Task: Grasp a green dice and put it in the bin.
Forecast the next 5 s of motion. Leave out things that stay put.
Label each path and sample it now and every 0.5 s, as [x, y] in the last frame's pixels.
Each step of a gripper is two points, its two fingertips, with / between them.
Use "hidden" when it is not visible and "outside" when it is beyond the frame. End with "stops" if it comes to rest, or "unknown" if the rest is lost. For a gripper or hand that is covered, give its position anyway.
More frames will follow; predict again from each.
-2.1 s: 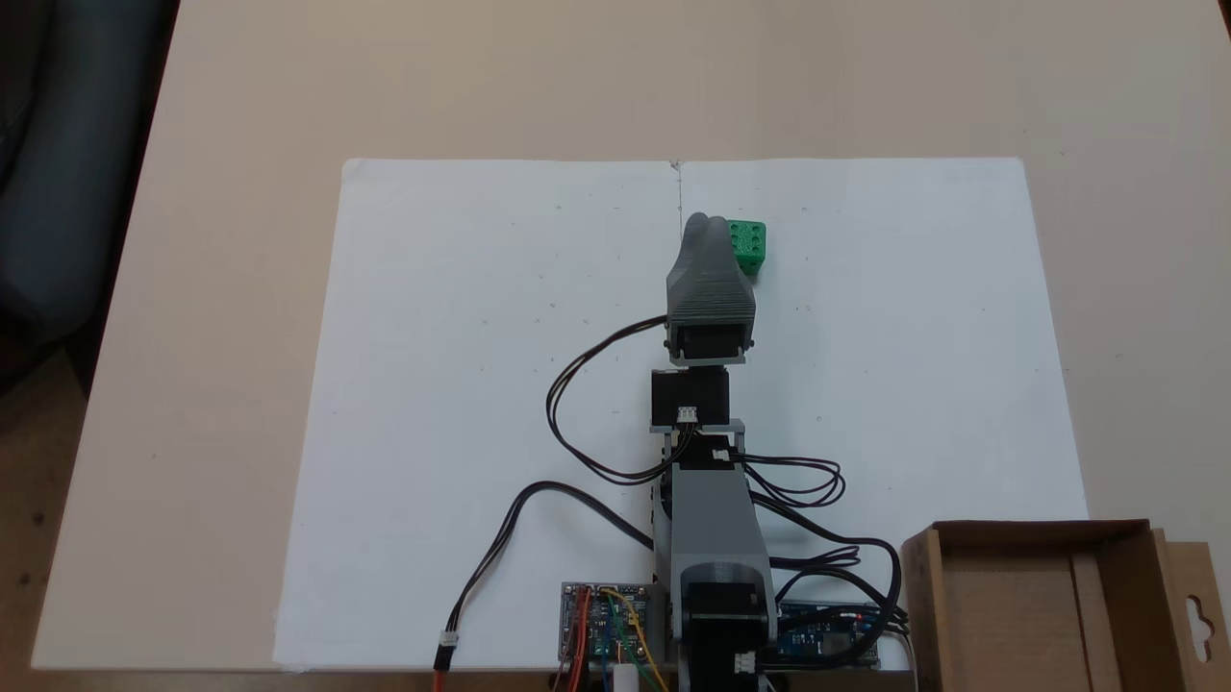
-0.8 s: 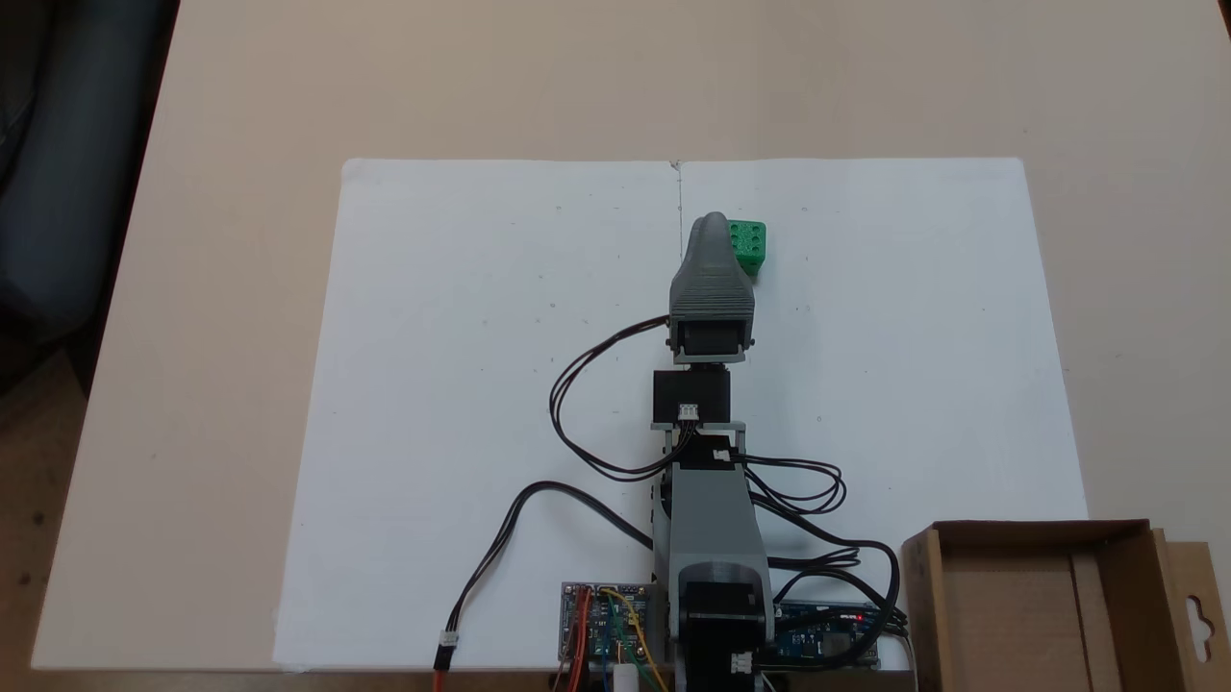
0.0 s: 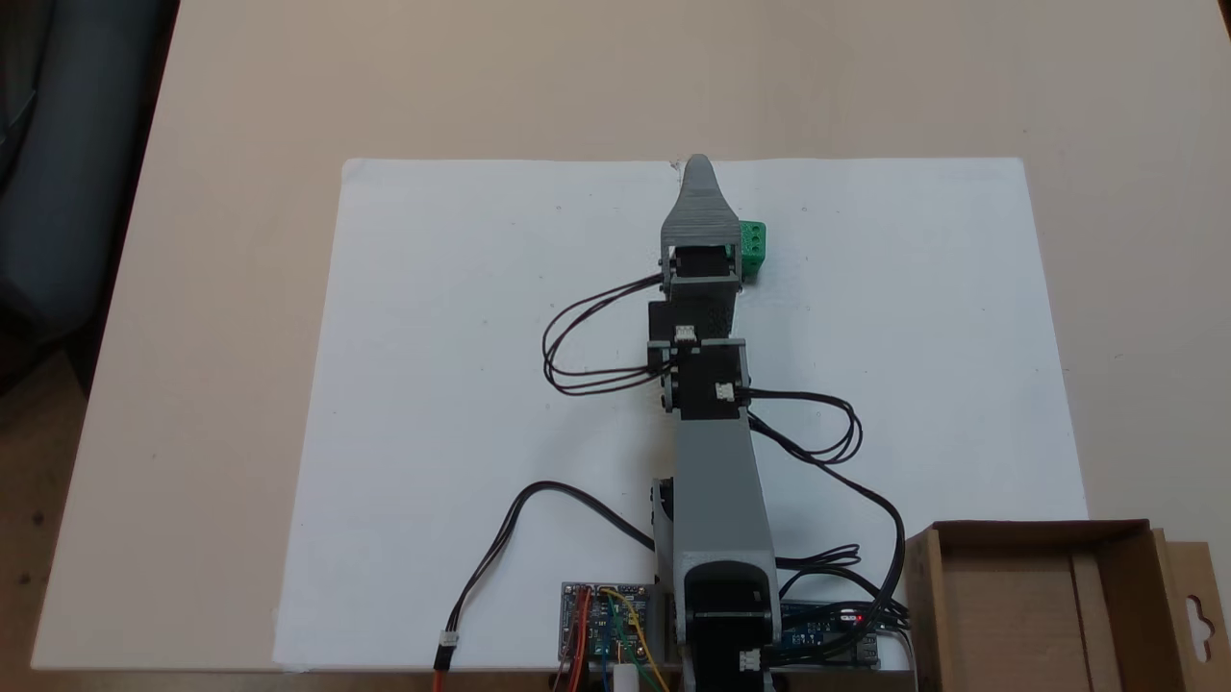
gray robot gripper: [698, 156]/[698, 173] [702, 211]/[702, 232] [709, 203]/[709, 243] [722, 179]/[720, 239] [733, 174]/[728, 243] [740, 175]/[733, 248] [747, 177]/[738, 253] [753, 181]/[741, 258] stops

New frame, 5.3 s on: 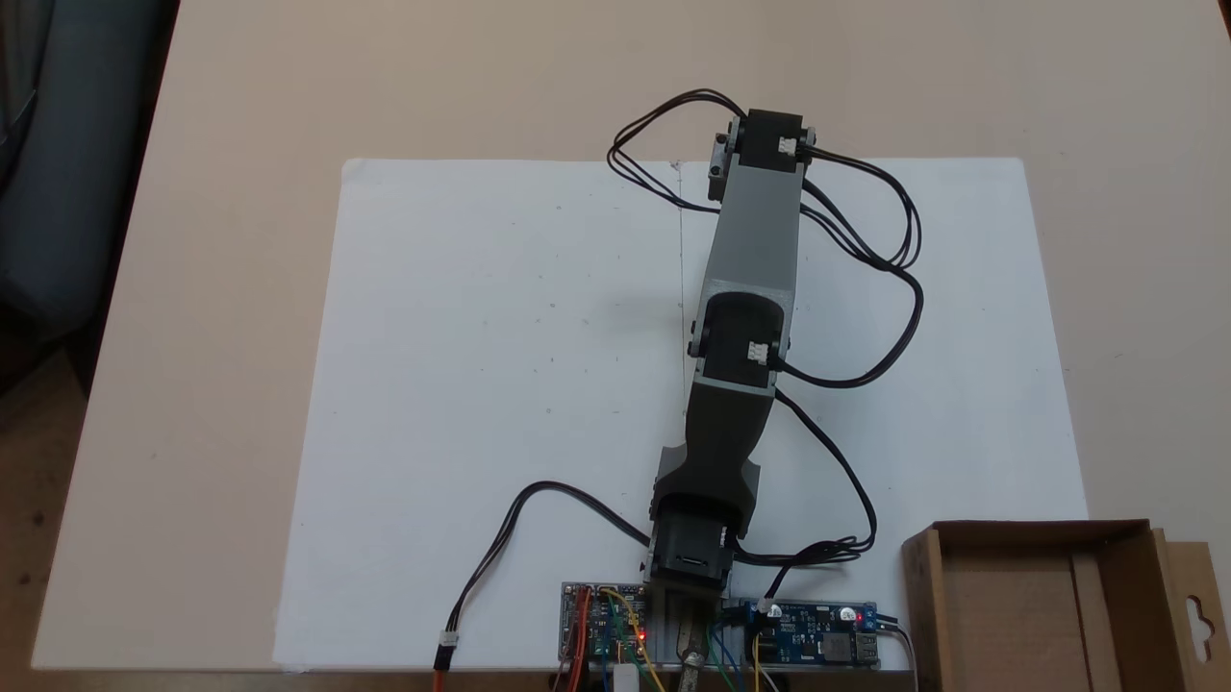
gray robot gripper: [752, 192]/[741, 267] [750, 198]/[739, 271] [748, 204]/[737, 275] [741, 208]/[731, 277] [742, 212]/[732, 277] [747, 219]/[739, 276] [750, 227]/[743, 273] [750, 233]/[744, 271] [750, 233]/[744, 271] [756, 225]/[748, 263] [831, 204]/[814, 240]

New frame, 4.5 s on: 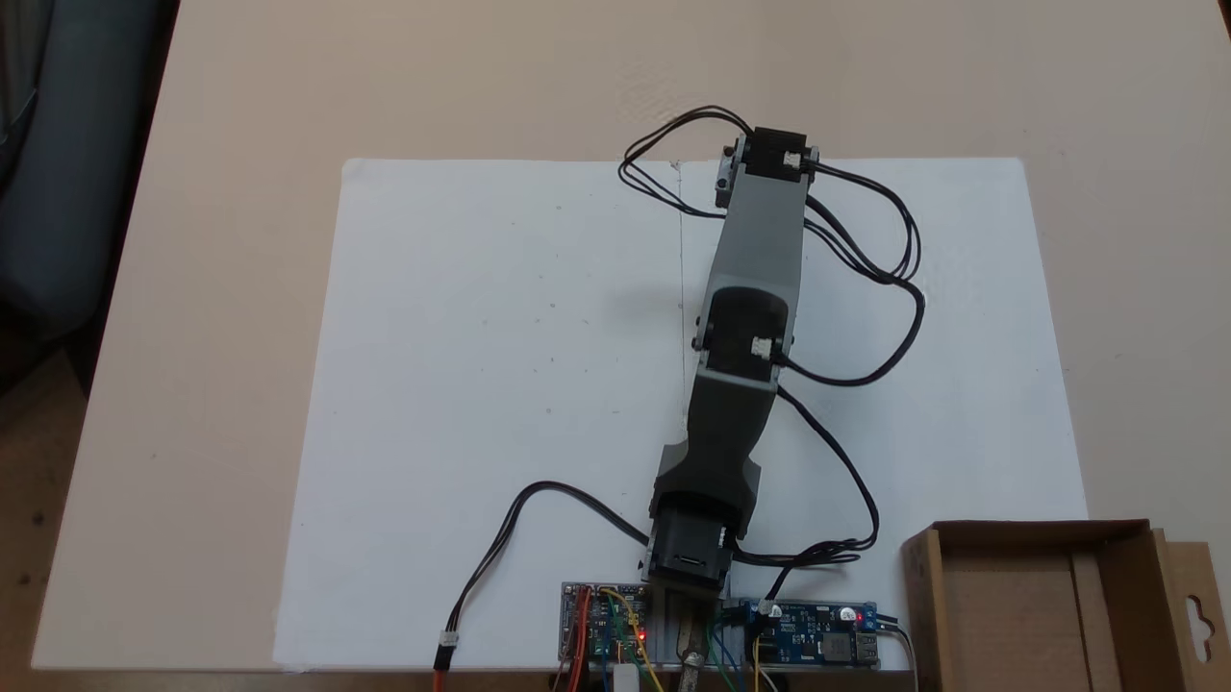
gray robot gripper: [756, 225]/[748, 263] [831, 204]/[814, 240] [1027, 379]/[989, 394] [1098, 531]/[1052, 529] [1093, 610]/[1042, 601] [1116, 598]/[1041, 588] [1132, 467]/[1040, 479] [986, 211]/[927, 268] [800, 104]/[781, 174] [727, 206]/[723, 242] [720, 245]/[719, 261]

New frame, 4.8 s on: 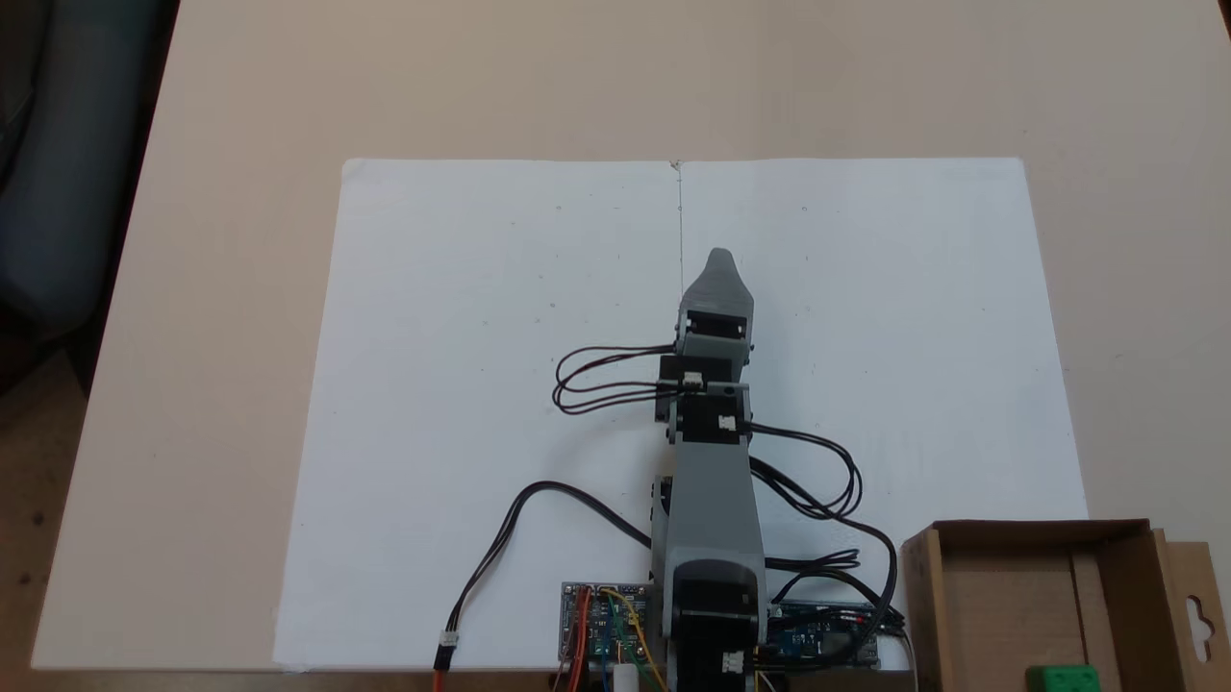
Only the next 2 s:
gray robot gripper: [721, 250]/[719, 267] [719, 237]/[717, 251] [718, 226]/[715, 237] [721, 220]/[711, 233] [725, 214]/[707, 228]

